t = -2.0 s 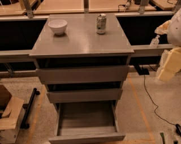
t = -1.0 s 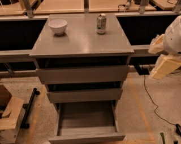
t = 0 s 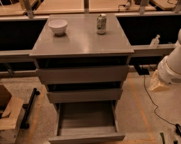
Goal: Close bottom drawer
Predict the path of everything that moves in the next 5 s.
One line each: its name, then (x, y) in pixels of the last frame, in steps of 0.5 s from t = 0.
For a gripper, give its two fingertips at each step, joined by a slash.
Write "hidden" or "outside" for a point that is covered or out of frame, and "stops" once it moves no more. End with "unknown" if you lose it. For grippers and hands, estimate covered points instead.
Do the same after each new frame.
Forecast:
robot gripper with yellow fingers: (150, 84)/(150, 90) (144, 94)/(144, 99) (137, 111)/(136, 116) (132, 114)/(132, 119) (127, 116)/(127, 121) (124, 119)/(124, 124) (125, 123)/(124, 128) (125, 130)/(125, 134) (125, 134)/(124, 138) (124, 133)/(123, 137) (121, 132)/(120, 135)

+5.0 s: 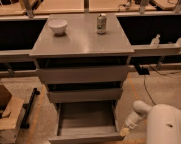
robot gripper with yellow fingers: (121, 132)/(120, 135) (119, 133)/(119, 137) (119, 134)/(119, 138) (119, 134)/(119, 138) (119, 134)/(119, 138) (119, 134)/(119, 138) (119, 134)/(119, 138) (119, 134)/(119, 138) (119, 134)/(119, 138) (119, 134)/(119, 138) (119, 134)/(119, 139)

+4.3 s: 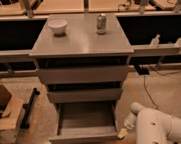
gray wooden drawer: (87, 121) (87, 121) (87, 121) (87, 119) (87, 115) (86, 112) (86, 111) (86, 111) (86, 111) (86, 109) (86, 107)
robot gripper with yellow fingers: (119, 134)/(119, 138) (119, 134)/(119, 139) (119, 134)/(119, 140) (119, 133)/(119, 141) (120, 129)/(120, 143) (120, 128)/(119, 141) (116, 126)/(116, 134) (112, 124)/(112, 127) (112, 125)/(112, 128) (110, 124)/(111, 127) (108, 121)/(109, 123)

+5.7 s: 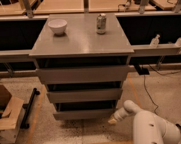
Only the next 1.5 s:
robot gripper with yellow fingers: (109, 120)/(109, 122) (105, 118)/(105, 121) (104, 113)/(104, 116) (104, 111)/(104, 113)

